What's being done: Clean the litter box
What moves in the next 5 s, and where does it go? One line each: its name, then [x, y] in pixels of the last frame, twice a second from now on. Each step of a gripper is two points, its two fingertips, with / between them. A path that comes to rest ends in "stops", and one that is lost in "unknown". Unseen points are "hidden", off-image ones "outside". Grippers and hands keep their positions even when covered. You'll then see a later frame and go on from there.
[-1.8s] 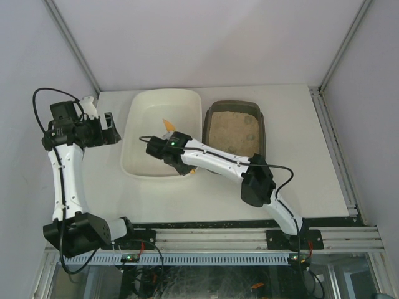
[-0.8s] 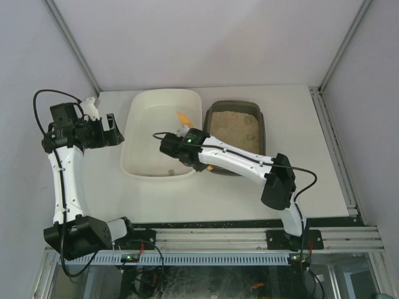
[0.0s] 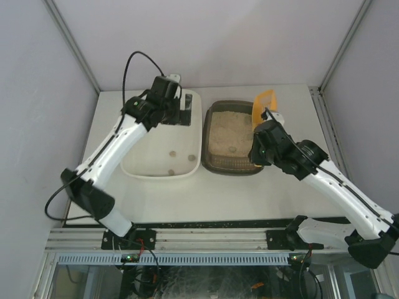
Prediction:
orange slotted litter scoop: [262, 123] [273, 128] [282, 134] [286, 138] [286, 140] [287, 141] [288, 142] [288, 143] [289, 143] [291, 145] [292, 145]
brown litter box with sand: [233, 138] [233, 138] [233, 138] [233, 138] [233, 138] [233, 140] [235, 147] [236, 154] stops
white plastic tub: [161, 133] [161, 133] [161, 133] [161, 133] [161, 133] [160, 133] [156, 134] [152, 134] stops
small gray litter clump: [173, 154] [173, 154] [173, 154] [173, 154] [173, 154] [171, 154] hidden hidden hidden [162, 154] hidden
small gray litter clump: [171, 172] [171, 172] [171, 172] [171, 172] [171, 172] [169, 173] [166, 173] [163, 173] [163, 173] [163, 173] hidden
small gray litter clump: [191, 158] [191, 158] [191, 158] [191, 158] [191, 158] [190, 158] hidden hidden hidden [181, 156] [181, 156]
small gray litter clump: [251, 137] [251, 137] [251, 137] [251, 137] [250, 137] [246, 136] [247, 141] [247, 145] stops
small gray litter clump: [247, 120] [247, 120] [247, 120] [247, 120] [247, 120] [239, 119] [237, 125] [234, 130] stops
small gray litter clump: [233, 149] [233, 149] [233, 149] [233, 149] [232, 150] [231, 152] [235, 158] [238, 165] stops
robot's left gripper: [164, 118]/[188, 120] [196, 118]/[216, 117] [205, 115]/[225, 118] [207, 121]/[225, 125] [207, 125]/[219, 126] [204, 135]/[205, 135] [201, 150]/[202, 149] [207, 159]/[212, 156] [201, 150]/[217, 159] [218, 118]/[218, 134] [226, 123]/[220, 136]
robot's right gripper: [250, 155]/[254, 156] [261, 163]/[264, 163] [268, 165]/[272, 166] [268, 166]/[271, 167] [268, 166]/[271, 168] [268, 168]/[271, 169] [268, 168]/[272, 169] [268, 169]/[271, 170] [269, 170]/[272, 171] [270, 171]/[273, 172] [273, 173]/[276, 174]

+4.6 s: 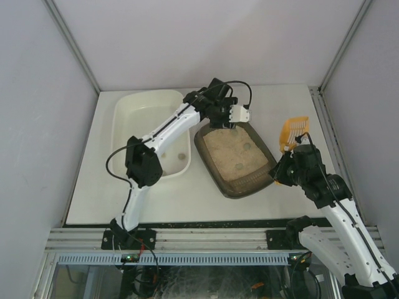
orange slotted litter scoop: [291, 145] [293, 145] [294, 146] [293, 146] [293, 146] [292, 146] [282, 148] [264, 150] [249, 151] stops
robot's left gripper: [224, 110]/[223, 126] [226, 124]/[221, 135] [225, 120]/[221, 135] [212, 105]/[214, 120] [208, 106]/[210, 122] [210, 111]/[213, 126] [215, 125]/[217, 136] [216, 133]/[217, 134] [215, 141]/[215, 141] stops
robot's right gripper: [271, 172]/[274, 173] [273, 172]/[276, 174] [273, 173]/[276, 174] [273, 173]/[276, 174] [273, 173]/[276, 174] [273, 173]/[276, 174] [265, 177]/[268, 178] [246, 170]/[249, 170] [243, 174]/[246, 175] [249, 178]/[252, 178] [252, 177]/[256, 176]

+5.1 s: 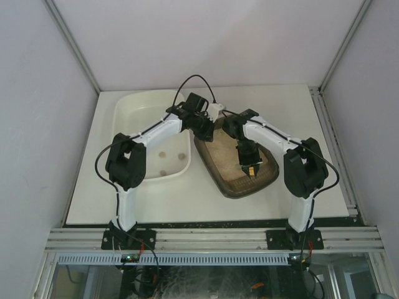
orange slotted litter scoop: [248, 153] [245, 151] [243, 150] [245, 151] [246, 152] [246, 154] [246, 157] [247, 159] [248, 161] [248, 163] [245, 161]
robot's left gripper: [212, 140]/[212, 140] [212, 140]/[212, 140] [211, 139]/[211, 139] [211, 139]/[211, 139] [211, 139]/[211, 139] [209, 137]/[212, 139] [208, 129]/[221, 139] [209, 131]/[220, 146] [203, 120]/[212, 137] [204, 118]/[212, 135] [207, 118]/[215, 134]
robot's right gripper: [254, 177]/[257, 176] [251, 176]/[255, 176] [239, 173]/[243, 173] [237, 174]/[240, 175] [233, 175]/[236, 176] [233, 176]/[236, 177] [234, 182]/[236, 184] [231, 182]/[233, 183] [232, 185]/[234, 186] [231, 187]/[233, 188] [230, 183]/[231, 184]

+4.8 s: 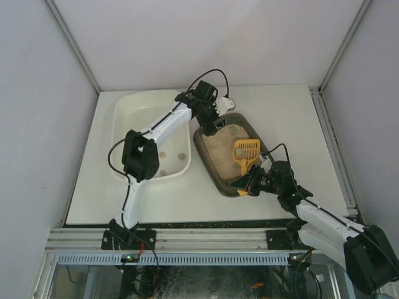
orange slotted litter scoop: [246, 161] [244, 159] [254, 156] [251, 156] [249, 149] [252, 149] [250, 148] [243, 143] [182, 125] [175, 142] [186, 147]
brown litter box with sand: [234, 154] [234, 154] [233, 154] [235, 148] [236, 146] [240, 155] [241, 158] stops
small gray litter clump: [239, 151] [237, 148] [247, 145] [245, 145] [243, 138] [246, 138] [243, 136] [235, 131] [173, 119] hidden hidden
small gray litter clump: [233, 131] [233, 131] [233, 130] [221, 130] [212, 135] [213, 144] stops
small gray litter clump: [237, 165] [237, 165] [236, 165] hidden hidden hidden hidden hidden [252, 162] hidden hidden
robot's left gripper: [206, 118]/[214, 134] [208, 119]/[215, 135] [212, 124]/[213, 125] [203, 132]/[205, 133] [198, 146]/[201, 146] [202, 155]/[205, 155] [202, 158]/[205, 158] [200, 136]/[220, 132] [122, 81]/[145, 78] [83, 104]/[109, 95] [81, 108]/[107, 100]
robot's right gripper: [229, 185]/[230, 186] [228, 183]/[229, 184] [235, 178]/[236, 180] [232, 181]/[233, 182] [229, 170]/[230, 172] [232, 167]/[233, 169] [231, 169]/[231, 170] [229, 166]/[230, 168] [175, 155]/[178, 156] [185, 171]/[188, 169] [201, 165]/[203, 163]

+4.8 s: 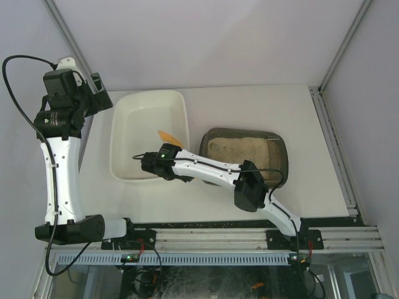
orange slotted litter scoop: [176, 152] [206, 137] [231, 151] [234, 156] [226, 153] [220, 152] [216, 153] [216, 155] [216, 157] stops
brown litter box with sand: [243, 158] [243, 158] [243, 158] [243, 158] [243, 158] [240, 156] [238, 156] [236, 158] [234, 160] [234, 162] [234, 164]
small gray litter clump: [214, 146] hidden [214, 146] [214, 146] [213, 146] [210, 145] [207, 145] [204, 149] [202, 153] [202, 156] [202, 158]
small gray litter clump: hidden hidden hidden hidden [251, 162] [249, 160] [245, 159] [244, 161] [243, 162] hidden hidden
robot's left gripper: [80, 107]/[106, 98] [109, 111]/[132, 107] [179, 126]/[197, 124] [188, 123]/[205, 118] [188, 131]/[205, 125] [187, 135]/[204, 130] [187, 136]/[204, 131] [186, 138]/[203, 134] [187, 138]/[204, 134] [187, 139]/[204, 134] [187, 141]/[205, 137]
robot's right gripper: [200, 170]/[202, 167] [216, 165]/[219, 163] [242, 181]/[245, 181] [231, 179]/[234, 181] [220, 170]/[223, 171] [214, 172]/[216, 173] [212, 173]/[214, 175] [212, 180]/[215, 180] [220, 182]/[222, 182] [222, 186]/[225, 186] [225, 187]/[228, 186]

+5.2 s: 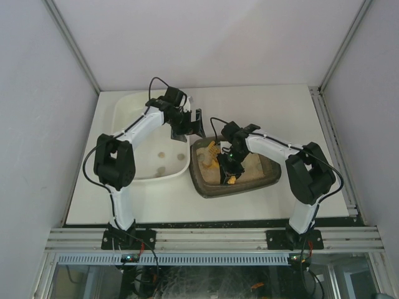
orange slotted litter scoop: [216, 160] [214, 165] [214, 169] [226, 170] [228, 174] [223, 174] [214, 170] [214, 171] [215, 170] [218, 169] [224, 168]
brown litter box with sand: [234, 164] [233, 168] [232, 172] stops
small gray litter clump: [201, 158] [199, 162] [198, 166] [204, 162] [204, 162] [204, 162] [203, 161] [203, 159] [205, 159] [209, 158] [213, 156]
robot's right gripper: [222, 187]/[225, 187] [217, 192]/[220, 192] [214, 194]/[216, 195] [225, 193]/[227, 194] [231, 202]/[233, 203] [224, 200]/[227, 201] [212, 193]/[214, 195] [212, 194]/[214, 195] [212, 194]/[214, 195] [217, 195]/[219, 196] [222, 194]/[224, 195]

